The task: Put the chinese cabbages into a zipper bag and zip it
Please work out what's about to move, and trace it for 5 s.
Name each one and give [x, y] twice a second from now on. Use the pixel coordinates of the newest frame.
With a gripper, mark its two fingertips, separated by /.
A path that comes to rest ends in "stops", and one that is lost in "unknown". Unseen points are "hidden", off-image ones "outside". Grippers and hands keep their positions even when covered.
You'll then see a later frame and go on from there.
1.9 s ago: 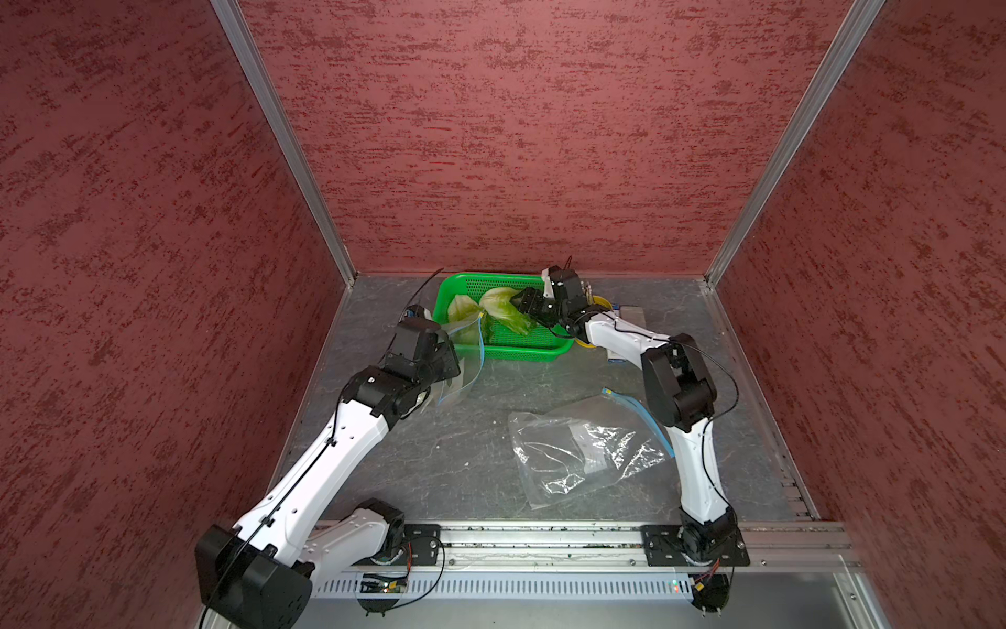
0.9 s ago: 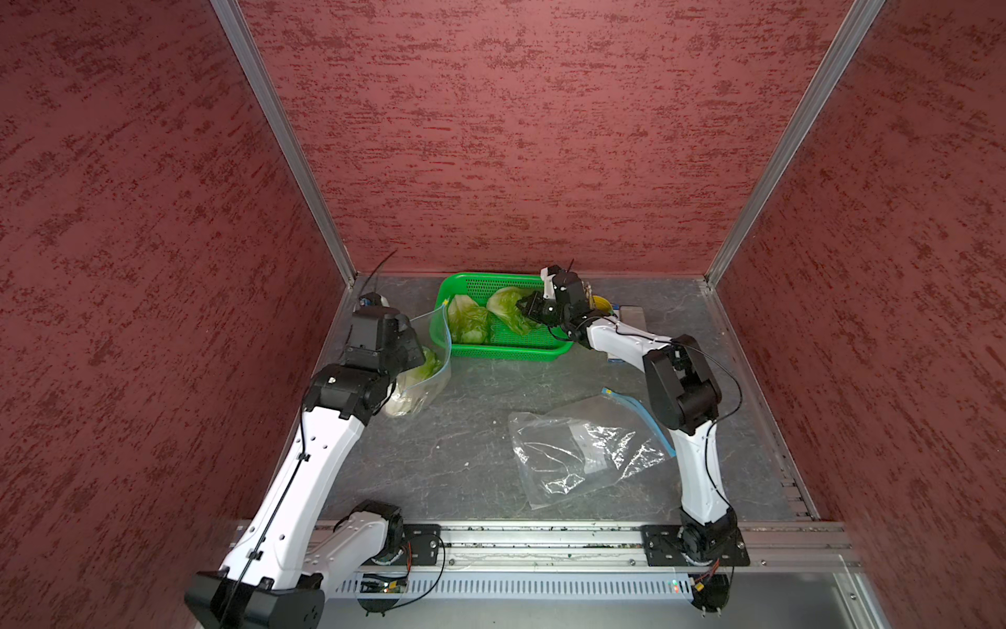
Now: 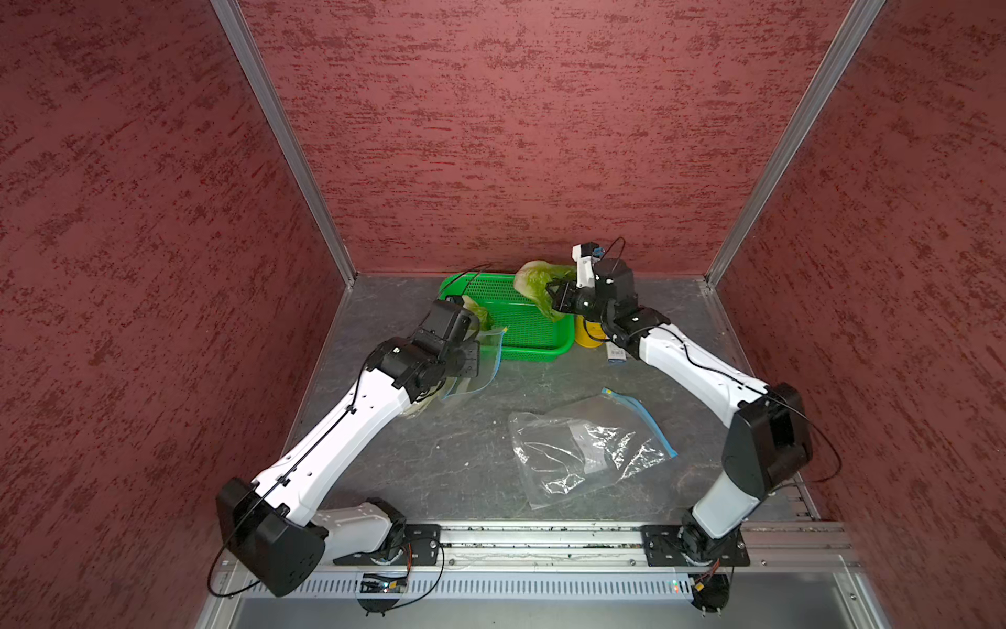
chinese cabbage: [542, 288] [574, 302] [558, 340] [534, 355] [505, 370] [491, 373] [479, 374] [470, 376] [461, 378] [454, 379] [453, 379]
chinese cabbage: [429, 393] [446, 392] [450, 392] [445, 392] [432, 393] [426, 393] stops
clear zipper bag: [453, 374] [470, 374] [473, 374] [467, 376] [454, 377] [446, 379] stops
robot's left gripper: [466, 354]/[466, 354] [487, 359]/[487, 359] [493, 358]/[493, 358] [486, 353]/[486, 353] [478, 349]/[478, 349] [473, 350]/[473, 350] [473, 350]/[473, 350] [470, 350]/[470, 350] [458, 349]/[458, 349] [450, 346]/[450, 346] [449, 345]/[449, 345]
robot's right gripper: [548, 284]/[549, 285] [579, 306]/[579, 306] [566, 342]/[566, 342] [542, 358]/[542, 357] [515, 371]/[516, 371] [506, 376]/[507, 375] [488, 381]/[489, 380] [475, 379]/[479, 376] [470, 373]/[480, 364] [491, 353]/[508, 346] [490, 385]/[499, 383]

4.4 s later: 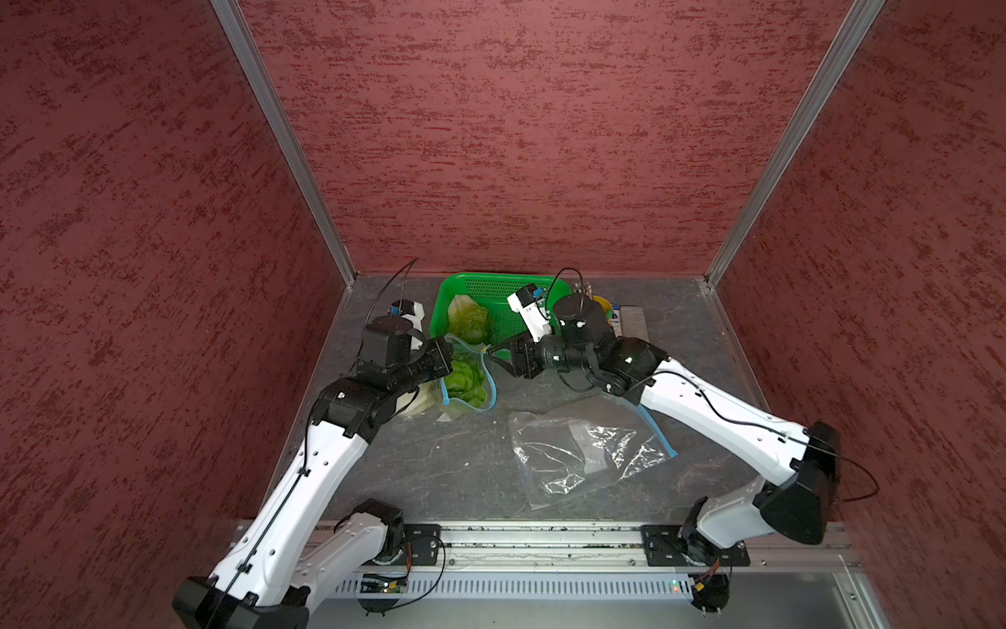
chinese cabbage: [454, 379] [453, 379] [452, 379] [458, 372] [473, 372] [479, 373] [478, 371] [479, 372] [479, 371] [484, 365] [492, 359]
chinese cabbage: [421, 395] [420, 395] [420, 395] [449, 397] [481, 401] [487, 403] [484, 403] [484, 403] [484, 402] [490, 393] [499, 384]
clear zipper bag: [445, 381] [444, 381] [442, 381] [454, 370] [470, 368] [477, 370] [476, 370] [477, 370] [479, 368] [483, 361] [488, 354]
clear zipper bag with white label: [588, 448] [588, 448] [588, 448] [588, 448] [622, 449] [648, 450] stops
robot's left gripper: [452, 347]/[452, 347] [449, 345]/[449, 345] [448, 347]/[448, 347] [442, 346]/[442, 346] [441, 344]/[441, 344] [450, 356]/[450, 356] [451, 355]/[451, 355] [453, 353]/[453, 353] [455, 351]/[455, 351] [464, 345]/[464, 345] [475, 350]/[480, 348]
robot's right gripper: [488, 353]/[503, 345] [491, 380]/[502, 379] [484, 388]/[486, 388] [479, 370]/[479, 370] [464, 308]/[464, 308] [468, 326]/[469, 326] [472, 328]/[491, 324] [472, 348]/[486, 346] [476, 342]/[477, 341] [477, 306]/[477, 306] [487, 310]/[488, 310]

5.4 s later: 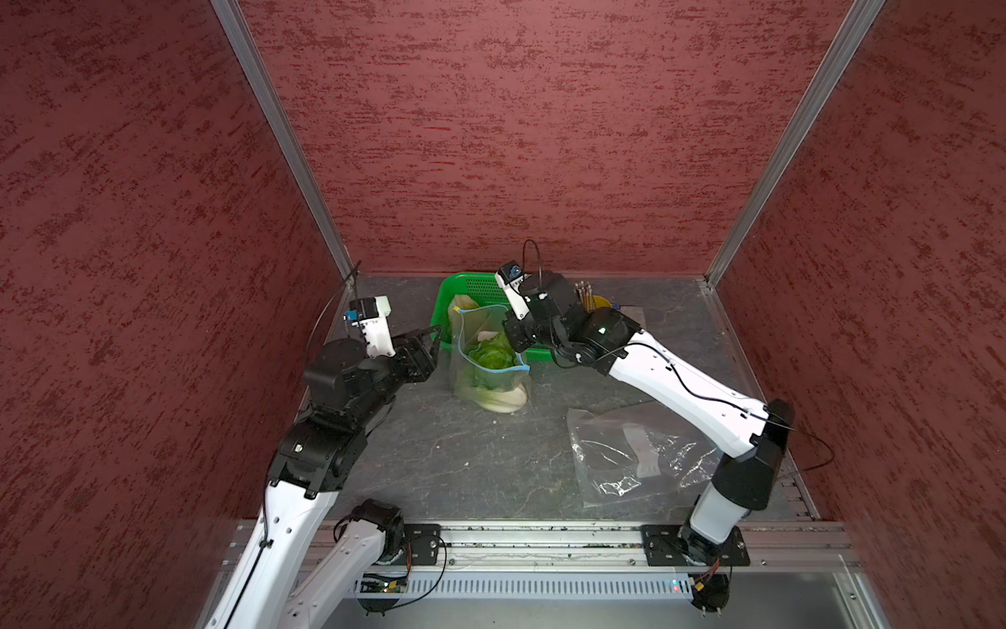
chinese cabbage: [492, 362] [499, 354] [496, 355] [498, 356] [503, 358] [509, 361] [512, 364] stops
chinese cabbage: [495, 393] [501, 392] [500, 392] [500, 390] [495, 385] [474, 388] [472, 398] stops
robot's left gripper: [424, 331]/[442, 328] [426, 332]/[441, 335] [451, 317]/[461, 325] [469, 318]/[470, 320] [465, 324]/[465, 324] [471, 337]/[471, 337] stops
robot's right gripper: [509, 313]/[510, 313] [512, 310]/[512, 310] [510, 307]/[510, 307] [511, 303]/[511, 303] [519, 296]/[519, 296] [524, 314]/[525, 313] [523, 310]/[531, 301] [489, 322]/[495, 306] [480, 329]/[483, 316] [482, 332]/[484, 325] [483, 329]/[484, 326]

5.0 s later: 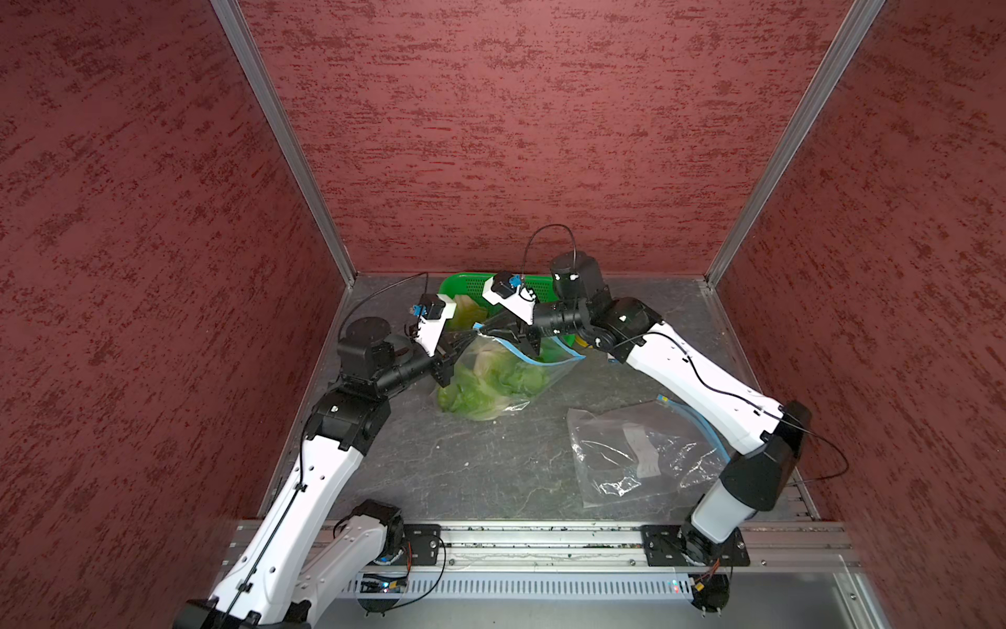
chinese cabbage: [511, 371] [504, 385] [521, 381] [526, 379] [519, 379] [512, 379] [513, 376] [513, 370] [504, 370] [492, 366] [483, 363]
chinese cabbage: [472, 396] [456, 405] [475, 399] [482, 398] [473, 402] [465, 405] [469, 409] [473, 403] [467, 401] [456, 396] [447, 396]
clear zipper bag: [501, 374] [493, 382] [510, 378] [515, 377] [508, 378] [501, 380] [499, 379] [495, 373] [487, 370] [476, 365] [469, 362]
robot's left gripper: [475, 332]/[475, 333] [474, 329]/[474, 329] [477, 324]/[484, 331] [486, 328]/[491, 334] [489, 331]/[489, 331] [487, 331]/[487, 331] [480, 330]/[480, 330] [466, 323]/[466, 323] [449, 318]/[449, 318] [429, 312]/[429, 312] [422, 310]/[422, 310]
robot's right gripper: [483, 329]/[484, 326] [487, 325]/[488, 322] [490, 329]/[491, 326] [492, 329]/[492, 326] [492, 329]/[493, 326] [496, 328]/[497, 325] [508, 331]/[509, 328] [524, 333]/[525, 330] [535, 339]/[536, 336] [546, 343]/[548, 341] [549, 342]/[550, 340]

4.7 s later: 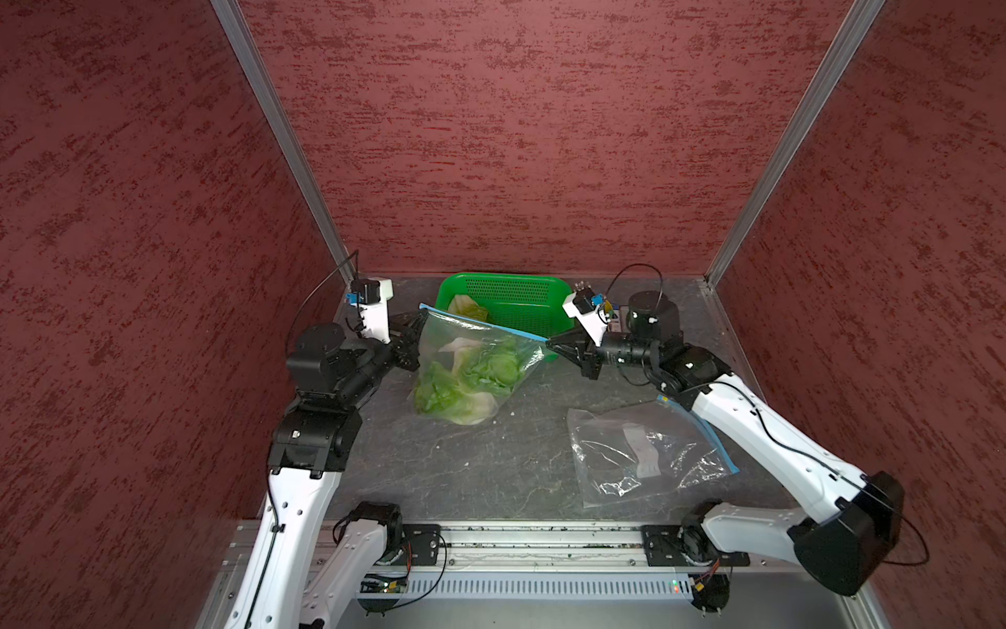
chinese cabbage: [487, 366] [481, 362] [443, 352] [378, 343] [359, 341] [401, 335] stops
chinese cabbage: [453, 398] [445, 394] [416, 395] [363, 397] [338, 380] [369, 355] [368, 355] hidden hidden [366, 357] [366, 357]
clear zipper bag: [473, 365] [466, 360] [430, 354] [369, 349] [350, 345] [386, 339] stops
robot's left gripper: [425, 311]/[425, 311] [421, 310]/[422, 310] [406, 301]/[406, 301] [323, 304]/[323, 304] [352, 285]/[352, 285] [400, 301]/[400, 301] [382, 310]/[402, 297] [377, 309]/[403, 294] [450, 360]/[476, 354] [516, 419]/[543, 420] [561, 432]/[586, 435]
robot's right gripper: [548, 343]/[549, 341] [548, 341]/[550, 339] [545, 327]/[557, 310] [547, 328]/[564, 312] [543, 327]/[561, 313] [544, 326]/[563, 314] [545, 326]/[565, 315] [550, 329]/[572, 322] [556, 350]/[579, 349] [567, 361]/[591, 365] [580, 351]/[605, 356]

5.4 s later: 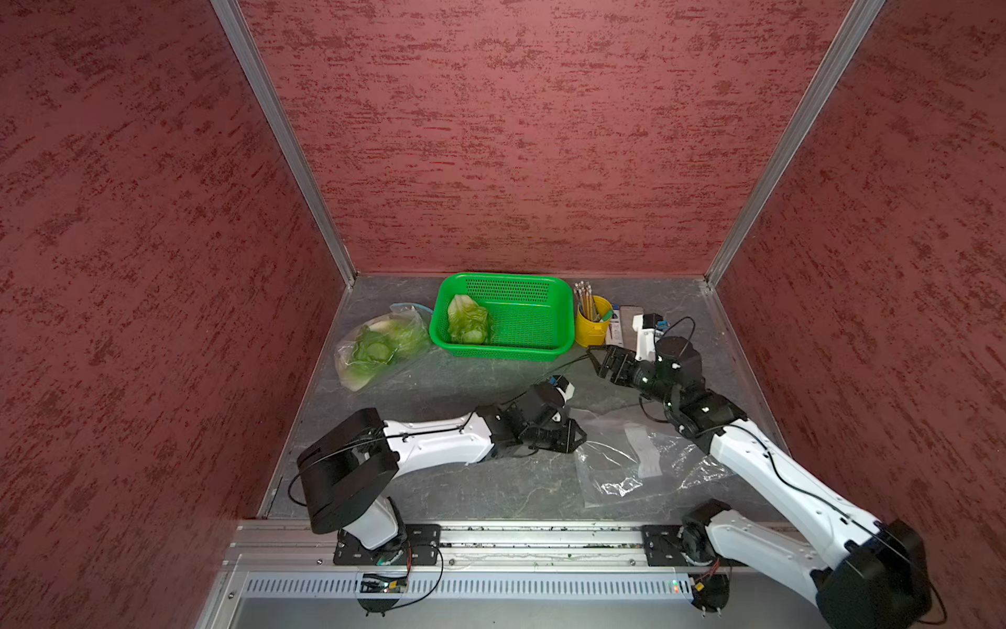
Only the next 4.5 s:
clear zipper bag with white label: [648, 450] [597, 437] [555, 426] [536, 417] [536, 417] [534, 417] [528, 416] [529, 414] [539, 393] [561, 359]
robot's left gripper: [576, 437]/[586, 439] [560, 429]/[560, 429] [478, 413]/[481, 413] [470, 398]/[490, 397] [510, 417]/[527, 418] [501, 422]/[517, 421] [489, 422]/[505, 420] [488, 419]/[504, 417] [477, 394]/[497, 392] [494, 355]/[516, 355]
robot's right gripper: [588, 348]/[613, 355] [591, 348]/[615, 355] [589, 348]/[613, 355] [598, 345]/[622, 355] [615, 361]/[634, 373] [593, 387]/[607, 396] [585, 400]/[591, 405] [586, 398]/[586, 399] [594, 369]/[594, 369] [598, 312]/[598, 312]

